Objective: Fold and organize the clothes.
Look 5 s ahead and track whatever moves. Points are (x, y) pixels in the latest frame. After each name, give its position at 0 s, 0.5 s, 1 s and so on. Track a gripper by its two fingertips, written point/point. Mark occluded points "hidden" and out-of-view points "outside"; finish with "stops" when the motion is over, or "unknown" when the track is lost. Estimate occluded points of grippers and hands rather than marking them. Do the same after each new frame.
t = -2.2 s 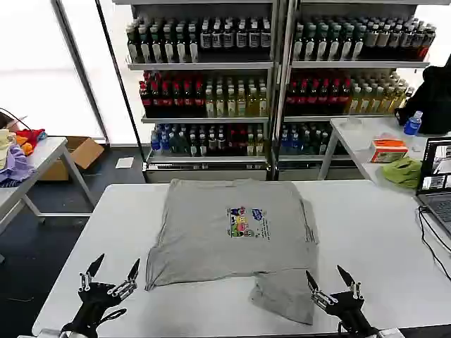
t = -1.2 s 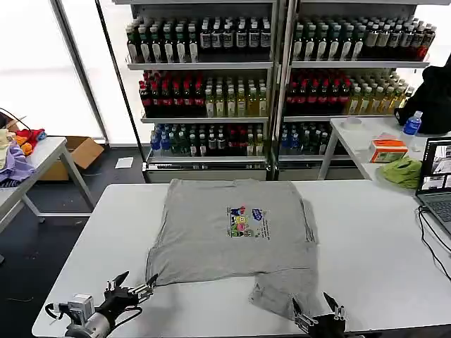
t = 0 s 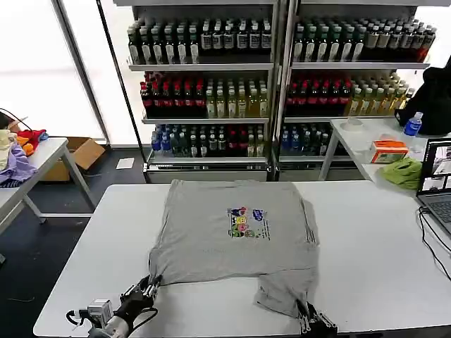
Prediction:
gray printed polo shirt: (237, 238) (237, 240) (234, 247) (232, 248) (232, 237) (232, 229) stops
robot's left gripper: (158, 282)/(159, 282) (158, 280)/(159, 280) (149, 285)/(149, 285) (144, 289)/(144, 289) (154, 251)/(154, 251) (154, 227)/(176, 225) (142, 225)/(164, 222) (140, 239)/(163, 237) (149, 253)/(171, 253) (160, 251)/(160, 251) (160, 256)/(161, 256)
robot's right gripper: (300, 306)/(300, 306) (300, 307)/(300, 307) (295, 324)/(295, 324) (299, 294)/(299, 294) (297, 240)/(297, 240) (276, 222)/(299, 223) (286, 215)/(308, 217) (301, 234)/(326, 235) (296, 249)/(320, 250) (301, 257)/(301, 257) (298, 258)/(298, 258)

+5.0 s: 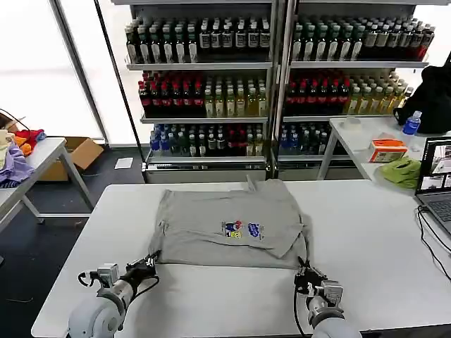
gray printed polo shirt: (232, 227) (230, 246) (228, 259) stops
robot's left gripper: (160, 256)/(161, 256) (156, 283)/(157, 283) (133, 310)/(159, 310) (103, 294)/(130, 293) (96, 247)/(120, 249) (120, 232)/(141, 234) (139, 229)/(159, 231) (148, 225)/(167, 226) (161, 228)/(161, 228) (164, 227)/(164, 227) (161, 219)/(161, 219)
robot's right gripper: (298, 258)/(298, 258) (303, 274)/(303, 274) (293, 293)/(320, 289) (316, 259)/(342, 256) (304, 213)/(325, 208) (282, 198)/(300, 193) (267, 199)/(284, 193) (265, 201)/(272, 198) (265, 200)/(265, 200) (265, 196)/(265, 196) (270, 185)/(270, 185)

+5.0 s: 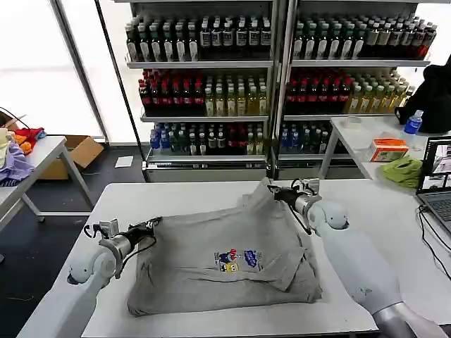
gray printed polo shirt: (227, 258) (226, 258) (225, 271) (230, 276) (230, 276) (230, 276) (230, 276) (230, 276) (223, 272) (188, 266) (172, 262)
robot's left gripper: (161, 219)/(161, 219) (160, 213)/(161, 213) (160, 236)/(160, 236) (147, 260)/(170, 267) (117, 263)/(143, 264) (126, 272)/(152, 269) (145, 271)/(154, 271) (154, 276)/(155, 276) (153, 272)/(153, 272) (113, 248)/(114, 248) (78, 221)/(79, 221)
robot's right gripper: (270, 185)/(270, 185) (278, 194)/(278, 194) (294, 231)/(294, 231) (295, 249)/(316, 245) (337, 234)/(363, 229) (354, 242)/(382, 238) (353, 243)/(382, 239) (350, 242)/(378, 239) (353, 238)/(381, 236) (360, 233)/(389, 230) (359, 230)/(388, 228)

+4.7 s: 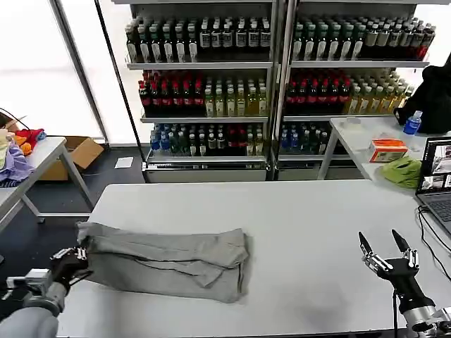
gray printed polo shirt: (167, 263) (176, 262) (185, 262) (188, 264) (188, 264) (188, 264) (188, 264) (188, 264) (186, 264) (176, 263) (96, 238)
robot's left gripper: (92, 240)/(92, 240) (96, 212)/(96, 212) (168, 214)/(169, 214) (197, 240)/(219, 246) (201, 228)/(224, 230) (149, 233)/(173, 234) (133, 254)/(156, 254) (153, 258)/(156, 258) (162, 260)/(162, 260) (150, 257)/(151, 257) (63, 224)/(63, 224)
robot's right gripper: (360, 231)/(389, 229) (357, 233)/(386, 230) (361, 239)/(391, 237) (363, 242)/(393, 241) (356, 242)/(385, 240) (342, 243)/(370, 240) (339, 245)/(367, 241) (339, 246)/(366, 242) (339, 244)/(367, 241) (341, 241)/(368, 238) (338, 239)/(365, 236)

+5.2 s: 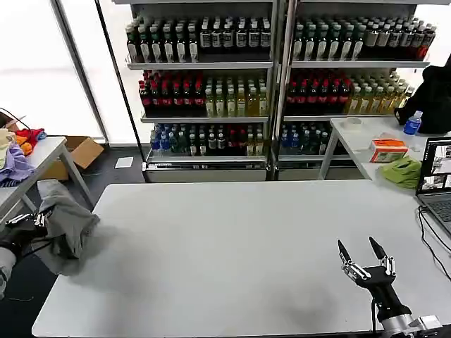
gray printed polo shirt: (63, 228) (137, 236) (210, 249) (232, 254) (236, 256) (236, 256) (236, 256) (236, 256) (240, 254) (245, 253) (249, 252)
robot's left gripper: (52, 208)/(52, 208) (146, 224)/(147, 224) (227, 238)/(248, 242) (249, 221)/(271, 222) (211, 209)/(231, 207) (178, 213)/(198, 209) (170, 213)/(190, 208) (166, 214)/(185, 209) stops
robot's right gripper: (339, 239)/(366, 236) (340, 245)/(367, 243) (310, 251)/(335, 249) (278, 248)/(300, 248) (264, 245)/(284, 247) (258, 247)/(279, 246) (267, 247)/(290, 243) (269, 247)/(289, 245) (272, 250)/(272, 250) (276, 244)/(276, 244) (286, 240)/(286, 240)

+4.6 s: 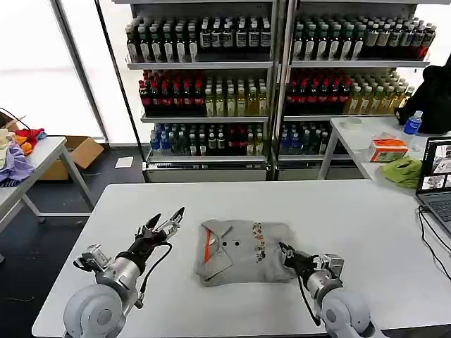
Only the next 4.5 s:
robot's left gripper: (163, 214)/(183, 209) (162, 214)/(182, 209) (162, 213)/(182, 208) (161, 212)/(181, 207) (162, 215)/(181, 210) (165, 219)/(185, 214) (166, 218)/(185, 213) (158, 219)/(179, 215) (131, 230)/(159, 231) (128, 256)/(158, 261)
robot's right gripper: (279, 243)/(279, 243) (277, 240)/(296, 239) (281, 238)/(302, 237) (282, 219)/(306, 216) (258, 224)/(281, 219) (258, 222)/(280, 220) (259, 226)/(281, 223) (267, 212)/(291, 209) (296, 225)/(322, 221) (310, 249)/(337, 245)

